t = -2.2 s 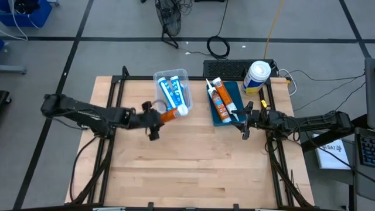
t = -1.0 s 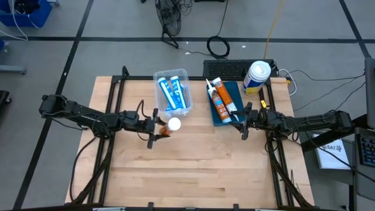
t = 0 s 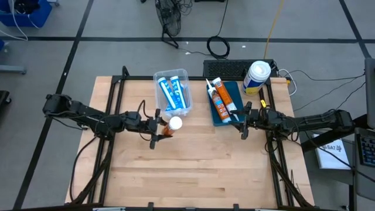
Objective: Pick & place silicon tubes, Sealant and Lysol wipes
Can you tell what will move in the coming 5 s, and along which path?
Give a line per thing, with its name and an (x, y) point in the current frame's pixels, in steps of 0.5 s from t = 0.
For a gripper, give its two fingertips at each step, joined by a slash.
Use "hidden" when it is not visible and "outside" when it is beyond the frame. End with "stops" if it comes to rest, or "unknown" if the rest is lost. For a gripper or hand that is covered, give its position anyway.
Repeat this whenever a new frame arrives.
orange sealant tube with white ends: (170, 128) (188, 131) (195, 124) (193, 125) (192, 126) (193, 126) (204, 114) (215, 98) (223, 91) (219, 98) (217, 105)
orange sealant tube with white ends: (226, 97) (226, 97) (226, 97) (226, 97) (226, 97) (226, 97) (226, 97) (233, 94) (239, 94) (235, 100) (232, 105)
orange and white printed sealant tube: (218, 103) (218, 103) (218, 103) (218, 103) (218, 103) (218, 103) (218, 103) (226, 99) (231, 100) (228, 105) (226, 110)
teal plastic tray: (226, 104) (226, 104) (226, 104) (226, 104) (226, 104) (226, 104) (226, 104) (232, 100) (234, 99) (231, 105) (230, 111)
robot's left gripper: (175, 127)/(174, 136) (192, 129)/(190, 138) (198, 124)/(196, 133) (197, 126)/(195, 134) (197, 126)/(194, 134) (197, 124)/(194, 136) (187, 120)/(184, 133) (181, 121)/(176, 136) (180, 123)/(175, 137) stops
robot's right gripper: (228, 120)/(229, 111) (222, 121)/(223, 112) (208, 126)/(208, 115) (193, 130)/(192, 120) (191, 131)/(190, 121) (190, 131)/(189, 122) (196, 118)/(198, 110) (216, 96)/(220, 90) (220, 88)/(224, 81) (220, 103)/(223, 98) (213, 105)/(217, 100)

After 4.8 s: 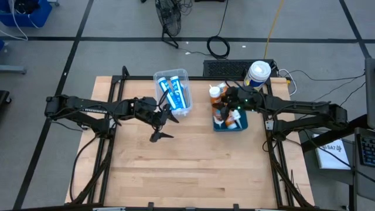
orange sealant tube with white ends: (216, 104) (218, 107) (220, 110) stops
orange sealant tube with white ends: (231, 104) (234, 106) (238, 108) (241, 110) stops
orange and white printed sealant tube: (225, 109) (228, 112) (231, 114) (234, 116) stops
teal plastic tray: (229, 110) (231, 113) (233, 116) stops
robot's left gripper: (179, 123)/(174, 137) (178, 123)/(173, 137) (178, 123)/(173, 138) (178, 120)/(174, 135) (156, 114)/(154, 130) (144, 112)/(143, 127) (143, 114)/(142, 128) (148, 117)/(146, 131) stops
robot's right gripper: (212, 104)/(215, 99) (214, 108)/(217, 104) (216, 109)/(220, 104) (218, 110)/(219, 101) (228, 108)/(232, 98) (233, 111)/(238, 101) (233, 118)/(237, 107) stops

